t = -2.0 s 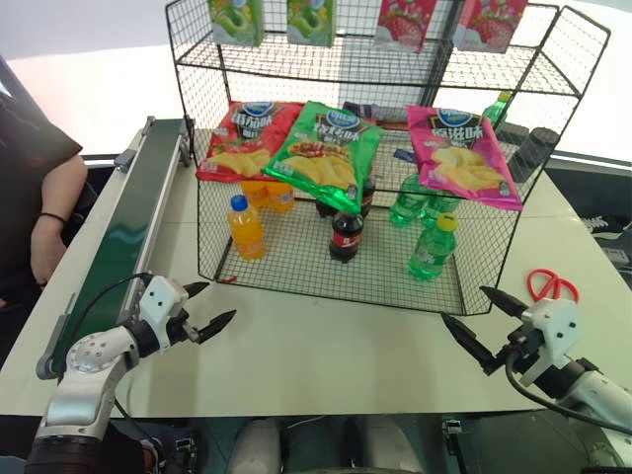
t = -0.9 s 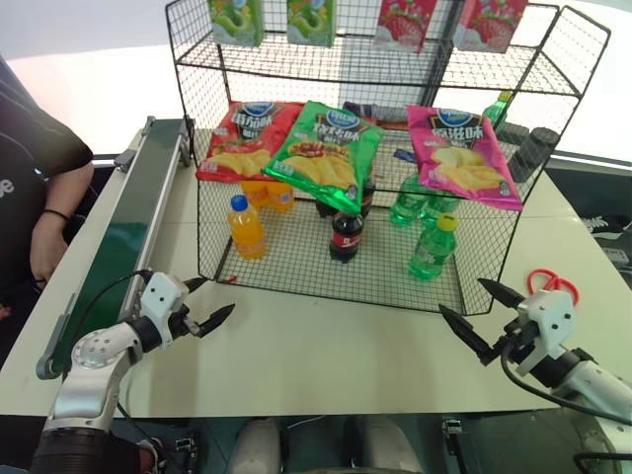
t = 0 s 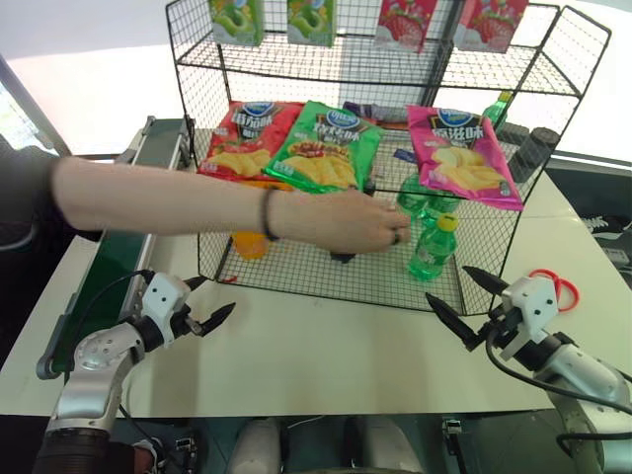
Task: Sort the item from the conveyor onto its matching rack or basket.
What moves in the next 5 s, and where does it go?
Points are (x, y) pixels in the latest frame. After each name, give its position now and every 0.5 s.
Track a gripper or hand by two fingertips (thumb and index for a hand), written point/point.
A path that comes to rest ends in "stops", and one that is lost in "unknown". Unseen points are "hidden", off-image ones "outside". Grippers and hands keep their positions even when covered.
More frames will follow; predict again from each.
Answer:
green soda bottle with yellow cap: (433, 249) (433, 249) (431, 250) (397, 249) (276, 204) (52, 56) (134, 94) (135, 110) (132, 125) (126, 144) (117, 163)
left gripper: (208, 276)/(236, 303) (215, 272)/(243, 296) (217, 271)/(244, 296) (217, 273)/(244, 298) (217, 273)/(244, 299) (213, 274)/(240, 297) (187, 264)/(220, 278) (128, 256)/(168, 258) (81, 250)/(126, 245) (75, 256)/(120, 246) (75, 256)/(120, 246)
right gripper: (425, 292)/(462, 266) (425, 292)/(463, 267) (426, 294)/(463, 268) (425, 295)/(463, 270) (423, 292)/(461, 266) (420, 292)/(457, 266) (407, 292)/(442, 264) (357, 313)/(386, 275) (318, 329)/(341, 283) (313, 336)/(336, 289) (311, 336)/(334, 289)
human hand: (389, 210)/(410, 216) (457, 206)/(481, 205) (439, 217)/(459, 217) (393, 223)/(414, 218) (311, 219)/(348, 200) outside (112, 69)/(127, 65) outside outside outside outside

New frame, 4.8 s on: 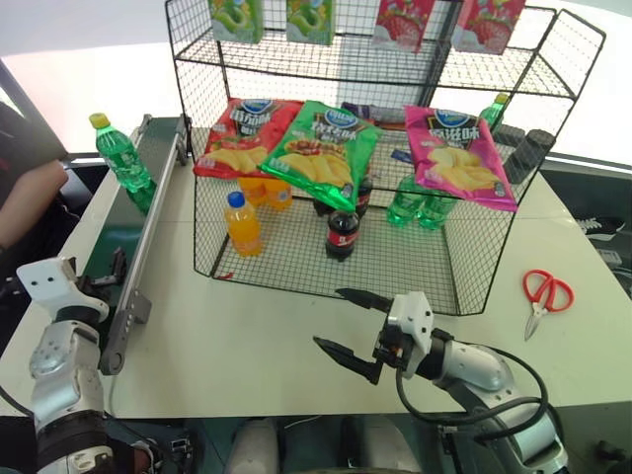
green soda bottle with yellow cap: (121, 155) (110, 175) (96, 202) (82, 230) (73, 237) (159, 230) (278, 249) (329, 271) (340, 272) (390, 263) (426, 252)
left gripper: (75, 257)/(120, 247) (75, 255)/(120, 244) (72, 254)/(118, 243) (69, 254)/(116, 243) (73, 249)/(116, 240) (153, 241)/(198, 245) (273, 251)/(302, 277) (327, 264)/(344, 303) (335, 265)/(349, 310) (316, 265)/(331, 310) (307, 264)/(325, 306)
right gripper: (312, 337)/(335, 290) (309, 334)/(333, 287) (309, 333)/(331, 287) (308, 333)/(330, 286) (308, 330)/(330, 283) (312, 315)/(334, 268) (311, 300)/(333, 255) (307, 296)/(330, 253) (314, 289)/(335, 255) (367, 268)/(395, 252) (405, 247)/(438, 243)

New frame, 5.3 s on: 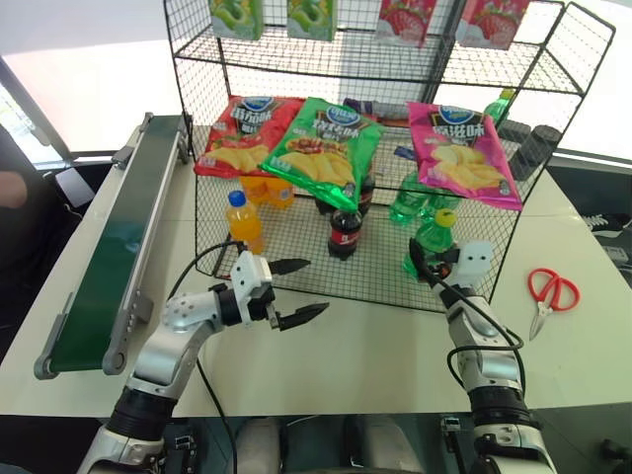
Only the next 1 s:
left gripper: (311, 262)/(330, 304) (317, 267)/(335, 309) (272, 269)/(292, 306)
right gripper: (412, 238)/(444, 237) (411, 244)/(451, 243) (416, 286)/(458, 268)

